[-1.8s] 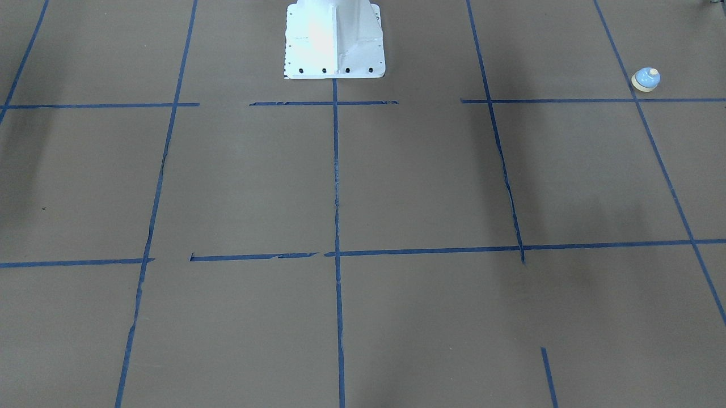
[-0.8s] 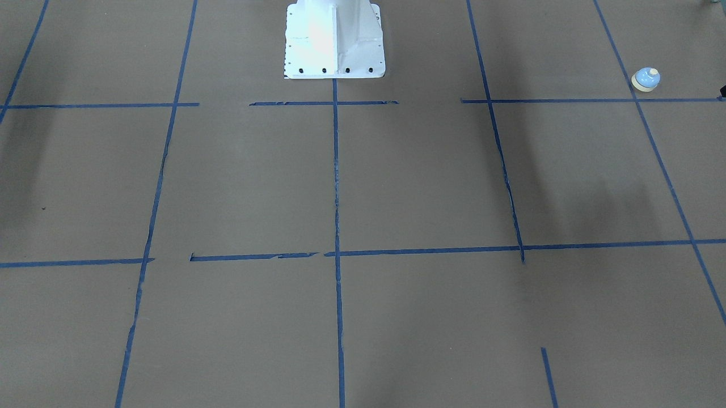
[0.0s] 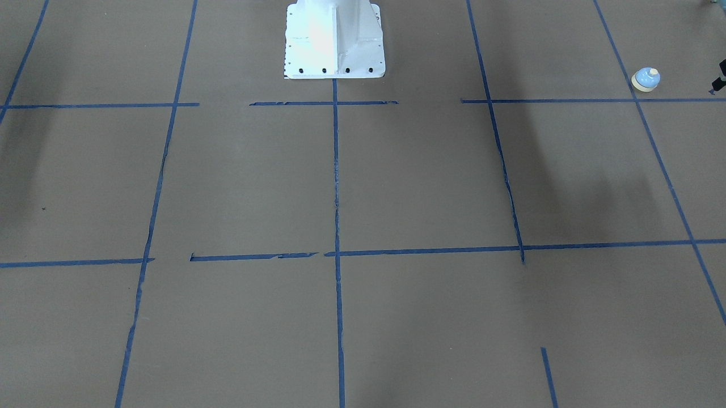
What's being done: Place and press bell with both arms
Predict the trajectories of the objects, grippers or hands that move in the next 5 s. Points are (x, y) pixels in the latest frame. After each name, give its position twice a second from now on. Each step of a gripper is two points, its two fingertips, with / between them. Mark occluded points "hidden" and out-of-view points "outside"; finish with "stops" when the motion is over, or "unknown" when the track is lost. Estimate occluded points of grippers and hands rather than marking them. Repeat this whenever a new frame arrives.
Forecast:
small blue bell: (645, 79) (645, 79) (645, 79) (645, 79) (646, 80) (647, 80) (647, 80) (642, 82) (618, 95) (581, 116) (512, 145)
robot's left gripper: outside/(716, 88) outside/(694, 86) (698, 85)/(665, 84) (679, 83)/(648, 82) (673, 77)/(642, 75) (669, 76)/(638, 73) (664, 78)/(636, 74) (656, 80)/(635, 76) (622, 92)/(603, 84) (561, 129)/(542, 122) (466, 157)/(442, 153)

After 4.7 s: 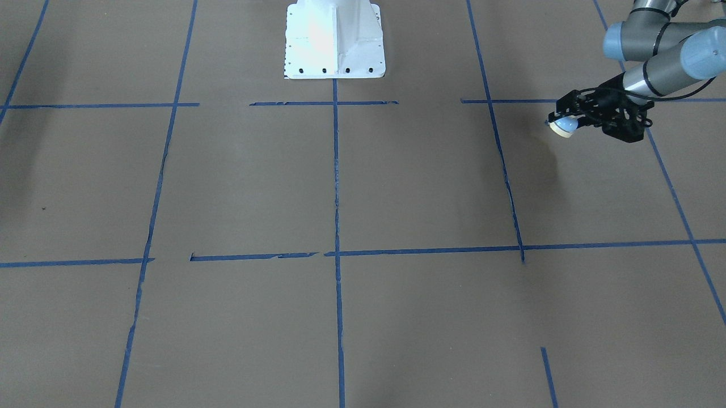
small blue bell: (565, 125) (473, 161) (380, 196) (333, 215) stops
robot's left gripper: (523, 145)/(503, 139) (423, 171)/(398, 168) (359, 206)/(331, 208) (347, 205)/(321, 209) (347, 206)/(320, 210) (351, 205)/(313, 210) (344, 199)/(301, 204) (414, 179)/(373, 182) (533, 158)/(495, 156) (639, 153)/(597, 149) (675, 146)/(632, 140)
robot's right gripper: outside outside outside outside outside outside outside (42, 195)/outside (198, 202)/(155, 204) (312, 207)/(276, 203) (328, 209)/(318, 206)

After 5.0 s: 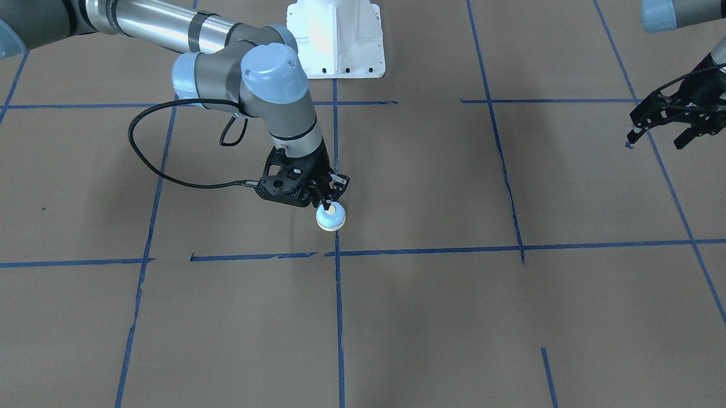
robot's left gripper: (675, 146)/(632, 141) (692, 142)/(647, 138) (695, 141)/(650, 137) (696, 140)/(649, 135) (696, 140)/(649, 135) (696, 139)/(650, 134) (696, 137)/(650, 133) (717, 129)/(671, 122) outside/(704, 107) outside/(719, 102) outside
robot's right gripper: (328, 209)/(317, 206) (329, 208)/(329, 208) (327, 209)/(327, 209) (328, 210)/(328, 210) (325, 201)/(325, 201) (268, 187)/(268, 187) (141, 182)/(141, 182) outside outside outside outside

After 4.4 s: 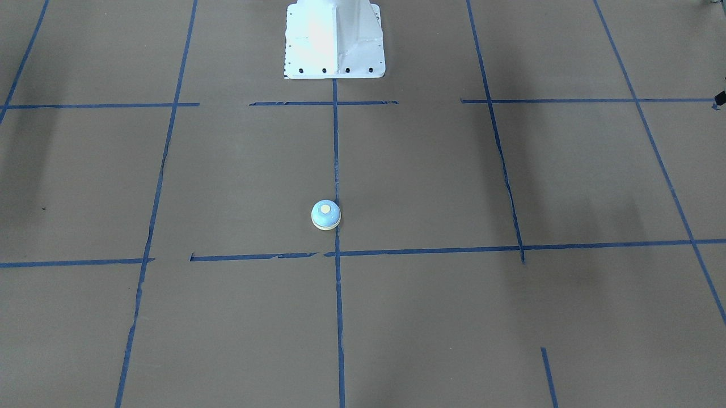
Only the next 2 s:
robot's left gripper: outside/(718, 102) outside outside stops

